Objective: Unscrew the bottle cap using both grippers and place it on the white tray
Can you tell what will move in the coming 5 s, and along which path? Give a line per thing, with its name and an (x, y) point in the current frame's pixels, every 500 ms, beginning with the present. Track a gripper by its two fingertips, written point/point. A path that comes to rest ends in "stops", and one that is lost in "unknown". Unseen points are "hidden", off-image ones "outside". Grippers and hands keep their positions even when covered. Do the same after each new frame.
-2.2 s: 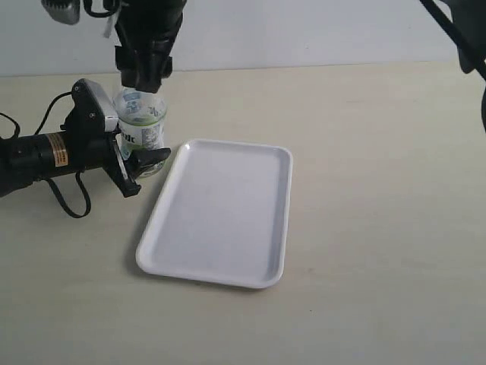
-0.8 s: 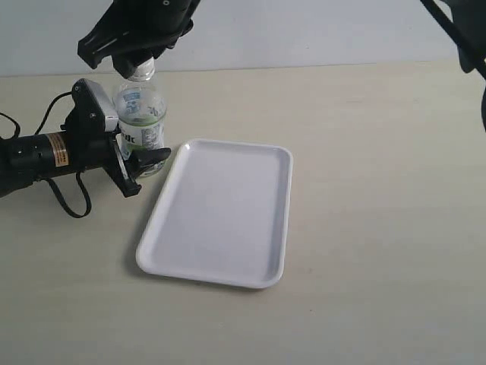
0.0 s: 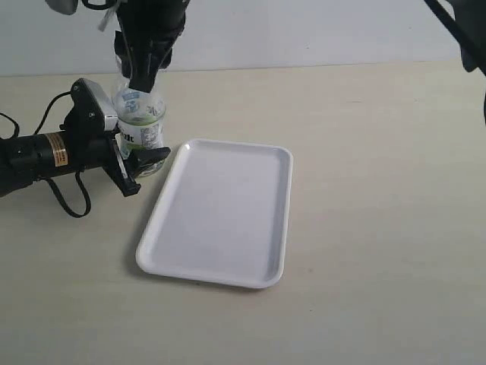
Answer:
white bottle cap: hidden (137, 21) hidden hidden (225, 205) (224, 207) stops
clear plastic bottle with lime label: (141, 120) (140, 117) (132, 107) (129, 105) (128, 104) (128, 104) (128, 104) (130, 109) stops
robot's left gripper: (151, 121)/(170, 152) (149, 120)/(169, 150) (141, 121)/(165, 141) (141, 121)/(165, 139) (141, 120)/(165, 138) (140, 120)/(165, 137) (140, 119)/(165, 137) (132, 112)/(171, 138) (115, 128)/(155, 161) (107, 162)/(124, 178) (107, 163)/(107, 163)
robot's right gripper: (132, 76)/(137, 44) (146, 63)/(112, 38) (198, 9)/outside (210, 174)/(229, 154) (213, 207)/(231, 187) (212, 222)/(234, 197) (197, 202)/(227, 174) (182, 143)/(220, 111) (196, 104)/(234, 76) (282, 125)/(283, 124) (384, 147)/(384, 147)

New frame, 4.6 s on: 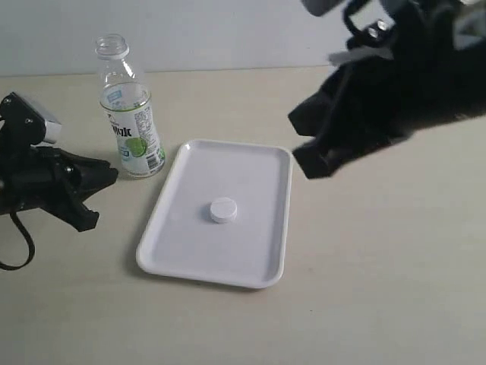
robot's left gripper: (109, 168)/(118, 175) (106, 163)/(106, 164) (75, 162)/(75, 162) outside outside outside outside outside stops
robot's right gripper: (297, 125)/(298, 125) (389, 149)/(390, 149) (397, 144)/(397, 143) (397, 144)/(397, 144) (397, 145)/(397, 144) (397, 145)/(397, 144) (397, 145)/(397, 144) (397, 145)/(397, 144) (397, 145)/(397, 144) (479, 140)/(480, 139) outside

